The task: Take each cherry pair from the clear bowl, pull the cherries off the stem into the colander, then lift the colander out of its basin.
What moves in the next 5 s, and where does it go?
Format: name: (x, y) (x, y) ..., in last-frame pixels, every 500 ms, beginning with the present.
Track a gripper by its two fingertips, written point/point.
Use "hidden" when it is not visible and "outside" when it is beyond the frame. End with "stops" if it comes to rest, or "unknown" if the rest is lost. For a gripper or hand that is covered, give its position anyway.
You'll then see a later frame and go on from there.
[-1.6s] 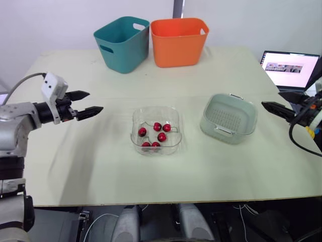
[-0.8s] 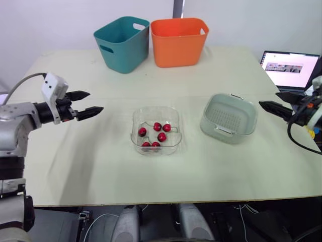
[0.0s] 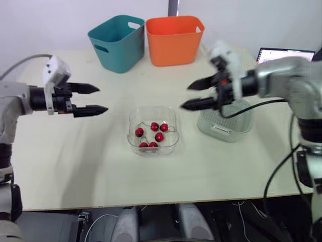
red cherry: (139, 132) (139, 132) (138, 132) (138, 132) (138, 132) (138, 132) (138, 132) (138, 132) (138, 132) (137, 132) (136, 126)
green forked cherry stem: (143, 125) (143, 124) (142, 124) (142, 124) (142, 124) (142, 124) (142, 124) (142, 124) (142, 124) (142, 124) (141, 117)
left gripper: (100, 90)/(108, 109) (107, 95)/(115, 114) (114, 101)/(122, 120) (119, 105)/(127, 124) (119, 104)/(127, 124) (120, 104)/(128, 123) (119, 103)/(128, 122) (120, 102)/(129, 121) (120, 102)/(129, 120) (120, 101)/(130, 119) (119, 95)/(129, 113)
right gripper: (187, 88)/(180, 106) (178, 98)/(174, 116) (169, 109)/(168, 125) (161, 118)/(162, 134) (156, 124)/(158, 139) (153, 128)/(156, 143) (151, 119)/(153, 129) (149, 119)/(151, 128) (149, 121)/(149, 131) (149, 123)/(149, 133) (151, 117)/(151, 126)

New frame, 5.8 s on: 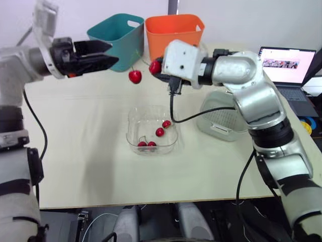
red cherry: (156, 67) (157, 59) (157, 55) (157, 55) (155, 56) (149, 54) (146, 59) (155, 66) (159, 70) stops
red cherry: (135, 77) (135, 69) (135, 66) (136, 66) (133, 66) (128, 63) (125, 68) (132, 73) (136, 77) stops
green forked cherry stem: (139, 59) (140, 51) (140, 47) (140, 48) (138, 47) (132, 45) (130, 50) (137, 55) (141, 59) stops
left gripper: (112, 46)/(119, 59) (128, 42)/(135, 53) (142, 40)/(146, 48) (144, 39)/(146, 44) (146, 40)/(148, 43) (139, 38)/(141, 41) (136, 44)/(138, 46) (145, 49)/(147, 52) (150, 53)/(151, 56) (151, 54)/(153, 57) (153, 55)/(154, 57)
right gripper: (155, 60)/(152, 74) (156, 52)/(154, 67) (156, 47)/(155, 63) (157, 48)/(155, 64) (154, 48)/(153, 64) (172, 44)/(160, 72) (203, 40)/(190, 56) (178, 56)/(169, 72) (162, 63)/(155, 79) (157, 64)/(151, 81) (157, 67)/(151, 78)

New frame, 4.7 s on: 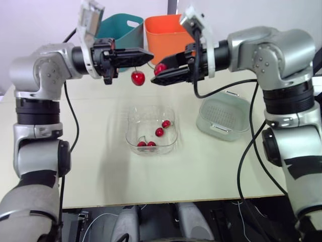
red cherry: (160, 70) (161, 74) (165, 89) (197, 91) (219, 94) (224, 106) (229, 118) (228, 119) stops
red cherry: (138, 78) (138, 79) (137, 75) (136, 75) (137, 76) (139, 73) (141, 70) (142, 70) (143, 70) (144, 76) (147, 92)
green forked cherry stem: (143, 59) (144, 62) (144, 58) (143, 60) (143, 61) (145, 57) (147, 54) (149, 53) (150, 53) (151, 51) (151, 49)
left gripper: (152, 54)/(154, 56) (153, 56)/(154, 59) (151, 50)/(153, 52) (149, 51)/(150, 53) (149, 53)/(150, 55) (151, 49)/(152, 51) (152, 45)/(154, 47) (154, 44)/(155, 46) (156, 43)/(157, 45) (157, 40)/(158, 42) (156, 35)/(157, 38)
right gripper: (157, 65)/(150, 81) (158, 69)/(152, 81) (163, 84)/(157, 96) (195, 88)/(189, 96) (211, 79)/(204, 87) (205, 71)/(197, 80) (199, 63)/(190, 73) (176, 64)/(168, 73) (154, 66)/(147, 72) (141, 73)/(135, 78) (144, 89)/(138, 95)

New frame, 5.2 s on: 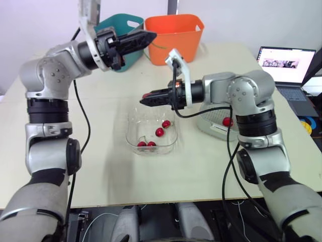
red cherry: (227, 122) (227, 122) (227, 122) (228, 123) (230, 125) hidden (233, 128) (238, 130) (233, 128) stops
red cherry: (147, 98) (193, 101) (227, 104) (220, 109) (220, 109) hidden hidden (225, 111) (218, 110) (216, 109) (215, 109)
green forked cherry stem: (151, 47) (150, 61) (149, 71) (141, 72) (107, 90) (98, 119) (98, 125) (103, 125) (97, 126) (95, 127) (94, 127)
red cherry pair with stem: (165, 128) (164, 128) (164, 128) (165, 128) (165, 128) (167, 128) (167, 128) (172, 128) (167, 128) stops
red cherry pair with stem: (146, 144) (146, 144) (146, 145) (146, 144) (147, 144) (149, 144) (149, 144) (153, 144) (148, 144) stops
clear plastic bowl: (151, 130) (151, 130) (151, 130) (151, 130) (152, 130) (154, 130) (154, 130) (159, 130) (154, 130) stops
left gripper: (155, 33)/(156, 36) (155, 48)/(156, 51) (154, 60)/(155, 63) (145, 63)/(146, 65) (110, 82)/(111, 84) (99, 112)/(100, 114) (79, 116)/(82, 117) (56, 93)/(70, 103) (88, 92)/(99, 105) (115, 100)/(119, 120) (121, 105)/(126, 125)
right gripper: (145, 95)/(139, 102) (190, 98)/(185, 104) (227, 100)/(221, 106) (220, 94)/(209, 104) (179, 79)/(170, 95) (152, 104)/(145, 127) (165, 104)/(158, 128) (242, 87)/(228, 103) (239, 91)/(228, 110) (183, 105)/(182, 120) (163, 116)/(166, 129)

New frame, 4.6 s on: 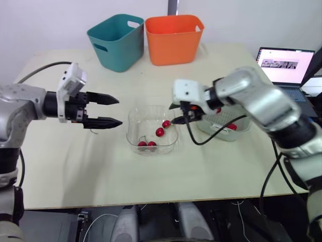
left gripper: (120, 102)/(123, 123) (121, 105)/(126, 126) (124, 104)/(130, 124) (125, 105)/(132, 125) (126, 103)/(133, 123) (127, 102)/(135, 120) (128, 97)/(136, 117) (127, 95)/(136, 115) (124, 102)/(132, 122) (119, 118)/(123, 139) (112, 125)/(114, 147)
right gripper: (169, 108)/(171, 122) (162, 118)/(165, 131) (158, 120)/(167, 131) (156, 124)/(167, 134) (157, 125)/(167, 133) (157, 127)/(167, 133) (157, 127)/(167, 133) (154, 127)/(163, 132) (157, 126)/(164, 132) stops

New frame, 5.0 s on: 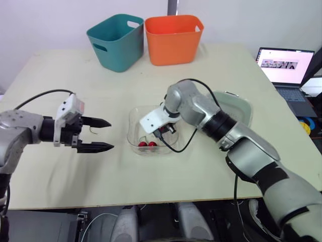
red cherry pair with stem: (163, 126) (149, 128) (147, 130) (147, 130) (147, 131) (148, 129) (148, 130) (148, 130) (148, 131) (154, 125) (154, 110)
left gripper: (112, 125)/(114, 147) (107, 126)/(110, 146) (110, 120)/(113, 141) (114, 118)/(118, 138) (118, 115)/(123, 136) (119, 113)/(124, 133) (119, 111)/(125, 131) (118, 112)/(123, 132) (117, 112)/(123, 132) (118, 111)/(123, 130) (119, 89)/(124, 105)
right gripper: (157, 128)/(166, 133) (142, 130)/(148, 137) (144, 119)/(150, 129) (144, 124)/(147, 135) (143, 129)/(145, 142) (144, 129)/(146, 140) (144, 129)/(146, 140) (145, 130)/(146, 140) (143, 132)/(146, 144) (149, 126)/(152, 135) (152, 111)/(157, 119)

